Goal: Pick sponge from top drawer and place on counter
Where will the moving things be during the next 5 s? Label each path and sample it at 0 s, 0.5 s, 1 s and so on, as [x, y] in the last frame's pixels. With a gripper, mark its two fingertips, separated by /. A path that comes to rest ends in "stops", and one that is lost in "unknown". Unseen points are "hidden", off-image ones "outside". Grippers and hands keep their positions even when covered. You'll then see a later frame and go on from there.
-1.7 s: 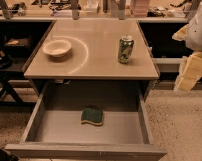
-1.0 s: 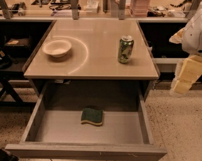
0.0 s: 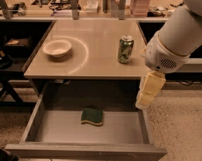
robot gripper: [141, 107]/[141, 53] [124, 120]/[128, 72] [110, 130]/[115, 87] [108, 131]/[114, 89] [102, 132]/[109, 92] [96, 134]/[102, 95] [89, 135]/[96, 98] [88, 134]/[96, 99] [87, 131]/[95, 101] [86, 131]/[94, 103] [85, 135]/[93, 104]

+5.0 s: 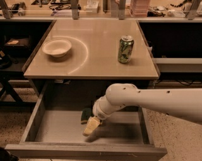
green and yellow sponge: [92, 117] [92, 118] [91, 119] [92, 118] [93, 116] [93, 109] [90, 97] [88, 86] [87, 76] [87, 71] [87, 67]
robot gripper: [85, 135]/[93, 104] [85, 131]/[91, 108] [85, 127]/[89, 111] [86, 125]/[89, 111] [87, 123]/[91, 108] [87, 115]/[91, 100] [84, 104]/[88, 89] [81, 93]/[85, 78] [80, 83]/[84, 69] [80, 77]/[83, 64] [80, 72]/[84, 60]

